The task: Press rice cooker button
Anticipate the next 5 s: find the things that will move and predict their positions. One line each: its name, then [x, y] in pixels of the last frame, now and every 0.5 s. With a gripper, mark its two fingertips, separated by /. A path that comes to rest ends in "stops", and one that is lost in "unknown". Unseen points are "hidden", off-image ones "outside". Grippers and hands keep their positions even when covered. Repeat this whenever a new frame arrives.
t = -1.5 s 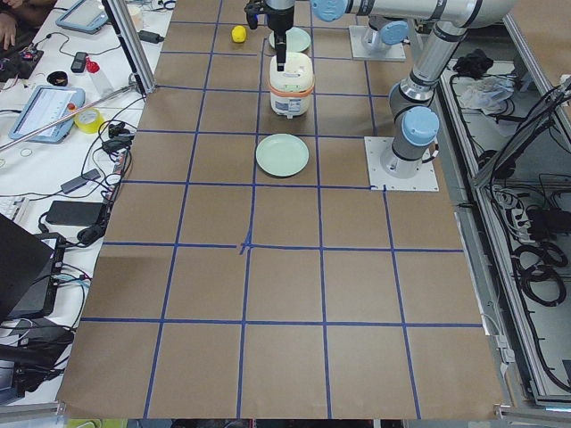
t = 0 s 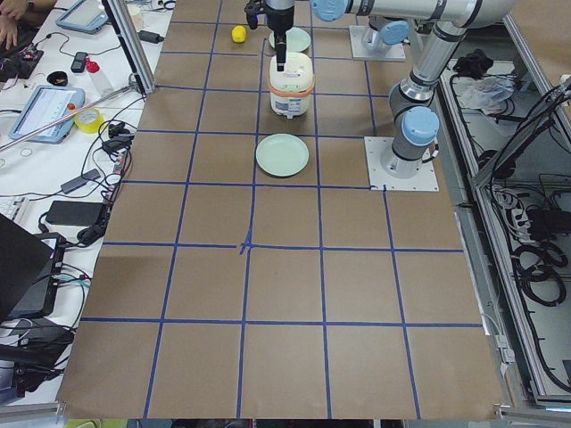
right gripper: [282, 21]/[282, 20] [284, 27]/[284, 25] [285, 34]/[285, 32] [287, 41]/[287, 39] [289, 49]/[289, 47] [291, 54]/[291, 52] [292, 56]/[292, 54] [292, 56]/[292, 55] [291, 57]/[291, 55] [290, 54]/[290, 52] [287, 44]/[287, 42]

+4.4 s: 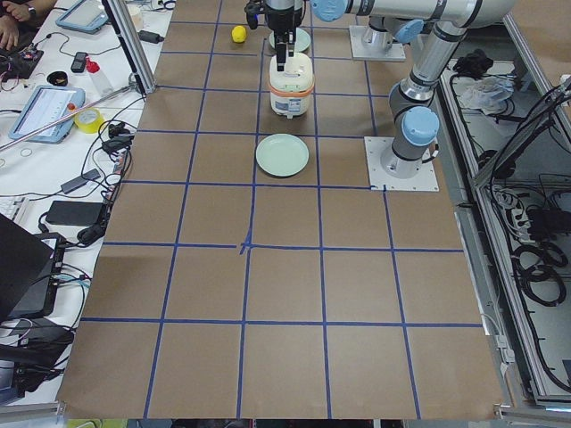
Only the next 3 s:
white rice cooker lid: [292, 70] [292, 64] [292, 58] stops
right gripper: [291, 57]/[291, 55] [288, 47]/[288, 45] [285, 36]/[285, 35] [283, 29]/[283, 27] [283, 26]/[283, 24] stops

